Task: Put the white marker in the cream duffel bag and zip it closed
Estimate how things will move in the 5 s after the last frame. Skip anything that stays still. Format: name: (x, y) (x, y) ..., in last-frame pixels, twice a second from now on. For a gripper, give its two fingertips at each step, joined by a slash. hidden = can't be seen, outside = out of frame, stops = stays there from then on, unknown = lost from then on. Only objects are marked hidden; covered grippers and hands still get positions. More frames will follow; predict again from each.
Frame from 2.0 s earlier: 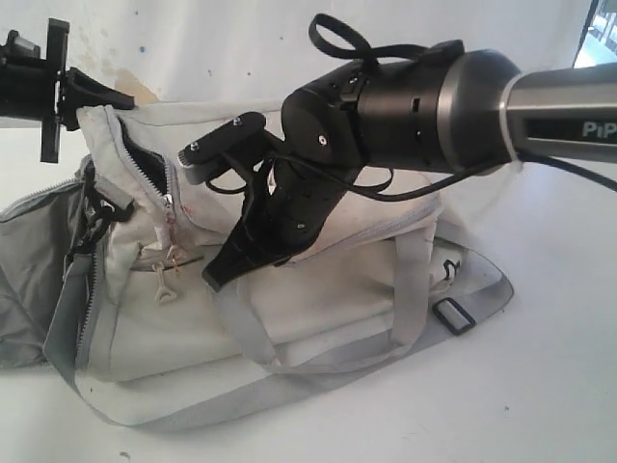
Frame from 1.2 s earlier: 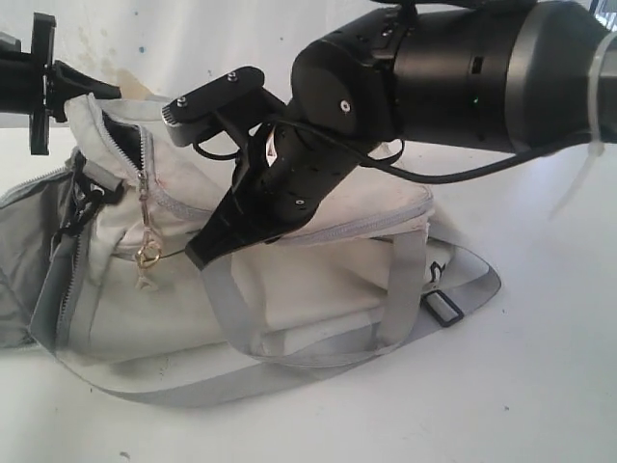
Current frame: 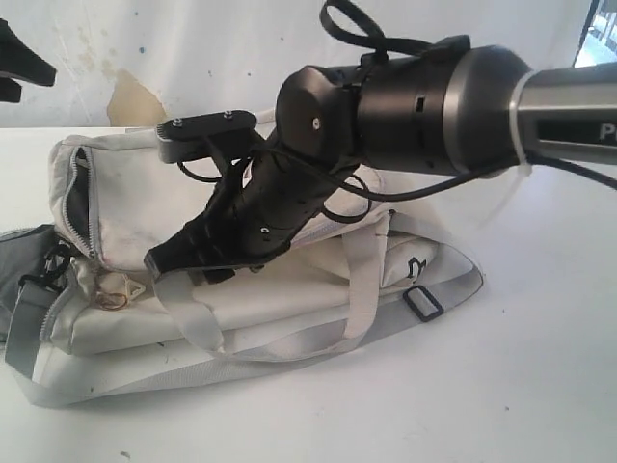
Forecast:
robot's left gripper: (16, 96)/(54, 82) outside/(31, 153) (29, 273)/(61, 291) (46, 261)/(86, 273) (76, 277)/(110, 289) (101, 275)/(119, 283) (111, 281)/(112, 281) (96, 274)/(96, 274) (87, 287)/(88, 286) (103, 256)/(103, 256) (111, 235)/(112, 234)
robot's right gripper: (195, 276)/(233, 261) (227, 235)/(264, 228) (228, 240)/(264, 231) (229, 244)/(266, 235) (230, 247)/(267, 238) (230, 247)/(267, 238) (233, 242)/(268, 230) (203, 246)/(228, 222) (128, 280)/(140, 242) (126, 270)/(144, 222) (126, 270)/(146, 224)

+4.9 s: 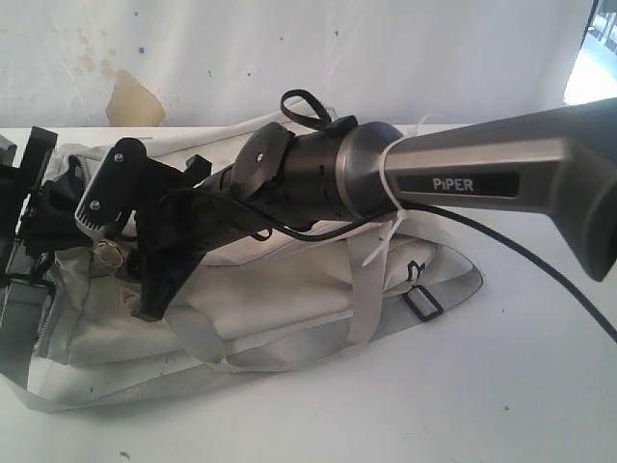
robot's left gripper: (111, 235)/(111, 235) (113, 229)/(113, 228) (111, 227)/(112, 226) (84, 195)/(84, 194) (63, 159)/(63, 158) (34, 123)/(33, 122) (30, 116)/(25, 84) (13, 109)/(19, 71) outside/(16, 84) outside outside
robot's right gripper: (128, 274)/(147, 226) (121, 257)/(140, 226) (120, 249)/(123, 246) (118, 247)/(120, 243) (125, 245)/(127, 241) (124, 258)/(126, 254) (123, 267)/(130, 253) (101, 212)/(143, 194) (276, 241)/(287, 239) (437, 206)/(437, 206) (523, 224)/(523, 224)

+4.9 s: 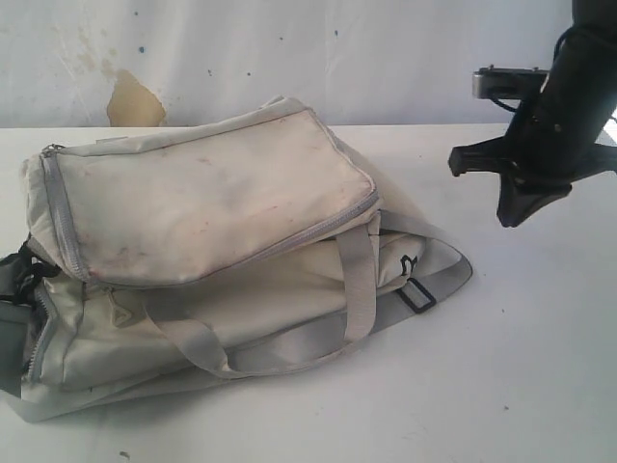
robot's right gripper: (508, 222)/(508, 222) (554, 243)/(554, 243) (582, 258)/(582, 258) (612, 245)/(612, 245) outside outside outside outside outside outside outside

